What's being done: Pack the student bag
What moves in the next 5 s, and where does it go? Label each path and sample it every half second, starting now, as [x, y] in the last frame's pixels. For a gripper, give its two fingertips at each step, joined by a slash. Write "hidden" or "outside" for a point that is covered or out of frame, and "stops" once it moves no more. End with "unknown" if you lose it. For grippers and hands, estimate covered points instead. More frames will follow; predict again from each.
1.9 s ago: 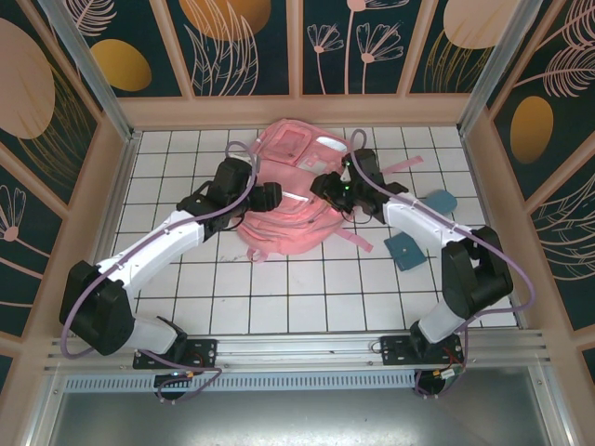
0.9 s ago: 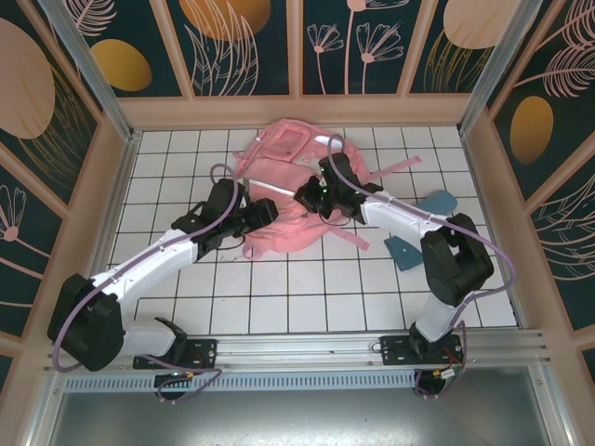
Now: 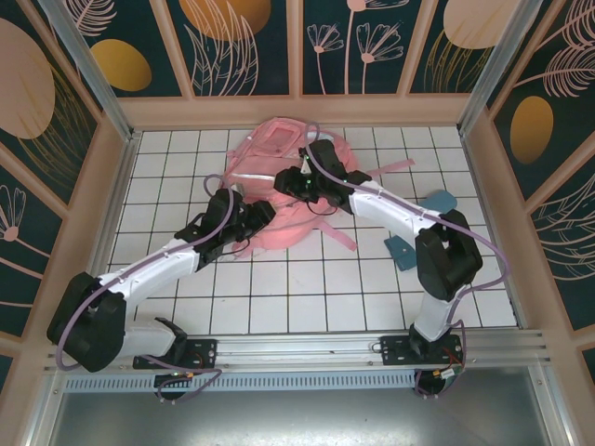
pink backpack: [289, 183] [288, 185] [287, 185] [287, 185] [292, 183] [298, 181] [302, 179] [303, 178] [309, 177] [312, 177] [314, 178]
robot's left gripper: [264, 217]/[272, 210] [256, 196]/[278, 198] [249, 189]/[273, 198] [246, 187]/[270, 195] [246, 187]/[270, 195] [255, 186]/[277, 199] [280, 185]/[291, 203] [295, 187]/[299, 199] [302, 188]/[302, 188] [303, 175]/[303, 175] [302, 170]/[302, 170]
robot's right gripper: [277, 184]/[286, 188] [308, 203]/[326, 202] [296, 212]/[309, 206] [296, 218]/[307, 213] [299, 220]/[300, 220] [322, 201]/[322, 201] [348, 185]/[348, 185] [350, 183]/[350, 183] [341, 197]/[341, 197] [300, 200]/[300, 199] [321, 197]/[335, 197]

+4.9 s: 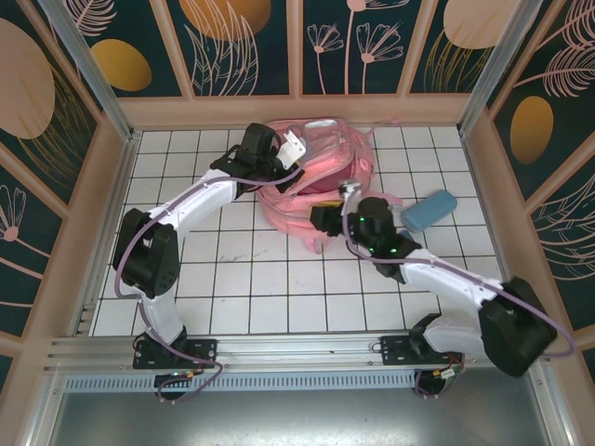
pink backpack: [314, 177] [313, 178] [311, 182] [310, 182] [309, 181] [309, 181] [309, 182] [310, 185] [311, 187] [312, 190] [313, 194]
robot's left gripper: [302, 169]/[303, 169] [301, 170]/[301, 171] [298, 165]/[304, 171] [274, 182]/[288, 185] [284, 212]/[294, 212] [291, 209]/[297, 209] [290, 207]/[290, 207] [266, 204]/[266, 204] [264, 191]/[264, 191] [262, 203]/[262, 203] [273, 208]/[273, 208]
robot's right gripper: [311, 207]/[321, 205] [326, 179]/[338, 189] [315, 171]/[321, 179] [317, 174]/[318, 175] [317, 173]/[318, 175] [317, 173]/[318, 174] [323, 176]/[324, 177] [325, 175]/[326, 177] [328, 175]/[329, 177] [309, 174]/[317, 184] [299, 184]/[303, 194]

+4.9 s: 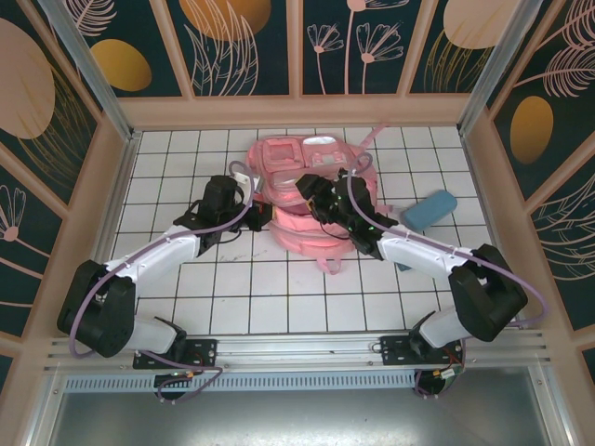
pink backpack: [313, 194] [312, 193] [298, 193] [284, 193] stops
light blue pencil case: [429, 210] [429, 210] [429, 210] [429, 210] [429, 210] [427, 209] [425, 204] [414, 192] [402, 185] [391, 186] [344, 191]
robot's left gripper: [273, 209]/[273, 209] [265, 208]/[265, 208] [247, 202]/[247, 202] [213, 209]/[235, 204] [204, 201]/[234, 194] [208, 197]/[239, 192] [220, 193]/[251, 192] [271, 203]/[293, 217] [281, 205]/[292, 218] [289, 205]/[290, 206] [275, 165]/[277, 166]
robot's right gripper: [297, 182]/[303, 194] [300, 189]/[302, 191] [281, 185]/[283, 187] [291, 191]/[309, 204] [400, 193]/[426, 214] [406, 207]/[427, 226] [410, 208]/[422, 220] [393, 193]/[408, 204] [388, 192]/[403, 203] [381, 194]/[395, 204] [341, 209]/[357, 212]

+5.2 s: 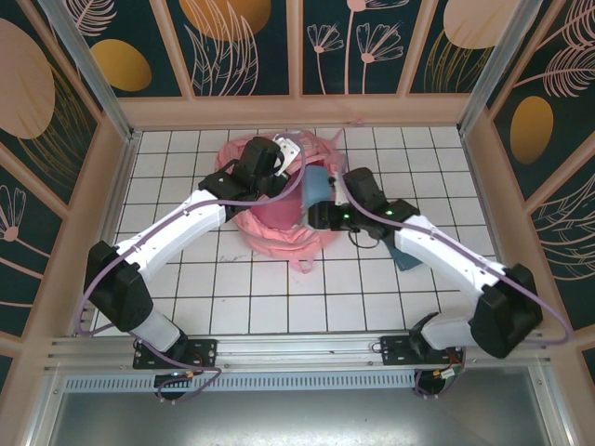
pink backpack: [281, 192] [280, 192] [277, 190] [275, 190] [275, 190] [277, 190] [299, 182] [314, 177] stops
light blue pencil case: [316, 195] [284, 196] [270, 187] [266, 189] [265, 189] hidden hidden hidden hidden hidden hidden
robot's left gripper: [276, 165]/[277, 166] [274, 163]/[275, 164] [267, 159]/[268, 159] [270, 162]/[271, 163] [272, 163]/[273, 164] [283, 162]/[284, 163] [322, 153]/[323, 153] [339, 141]/[348, 143] [260, 139]/[281, 135] [242, 170]/[266, 162] [243, 173]/[266, 165]
robot's right gripper: [311, 216]/[327, 216] [274, 211]/[288, 213] [257, 198]/[273, 198] [268, 201]/[289, 204] [272, 207]/[277, 209] [277, 198]/[284, 202] [341, 192]/[352, 201] [313, 216]/[328, 219] [319, 209]/[331, 213] [317, 219]/[327, 222] [325, 218]/[327, 219]

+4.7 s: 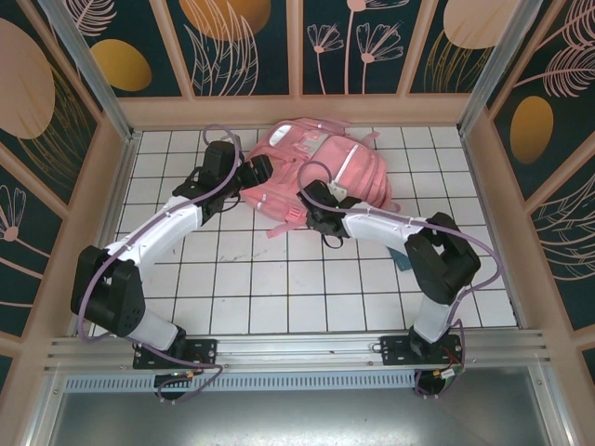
pink backpack: [316, 177] [316, 177] [314, 177] [312, 177] [310, 177] [306, 178] [301, 178] [295, 179] stops
robot's left gripper: [242, 172]/[266, 163] [244, 178]/[266, 168] [269, 198]/[279, 187] [281, 209]/[288, 200] [288, 205]/[288, 204] [289, 200]/[289, 200] [266, 199]/[273, 191] [264, 211]/[270, 200] [270, 204]/[270, 203] [268, 205]/[268, 204] [263, 201]/[264, 201]
robot's right gripper: [318, 217]/[326, 220] [326, 217]/[327, 217] [302, 215]/[302, 215] [292, 215]/[292, 215] [303, 218]/[303, 218] [338, 212]/[338, 212] [310, 218]/[310, 218] [279, 217]/[279, 217] [280, 219]/[280, 219] [307, 221]/[307, 221] [337, 206]/[337, 206]

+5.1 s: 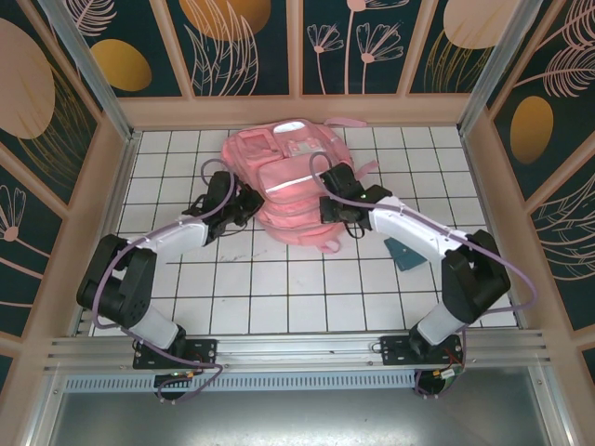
robot's left gripper: [260, 199]/[261, 199] [230, 200]/[242, 188] [249, 214]/[254, 206] [254, 210]/[255, 209] [248, 211]/[248, 210] [251, 208]/[251, 208] [254, 203]/[254, 203] [255, 203]/[255, 203] stops
robot's right gripper: [331, 208]/[331, 208] [283, 227]/[283, 227] [274, 224]/[274, 224] [283, 226]/[283, 226] [326, 217]/[326, 217] [290, 227]/[303, 224] [283, 226]/[292, 225] [281, 224]/[281, 224] [291, 224]/[291, 224] [317, 229]/[318, 229] [337, 208]/[337, 208]

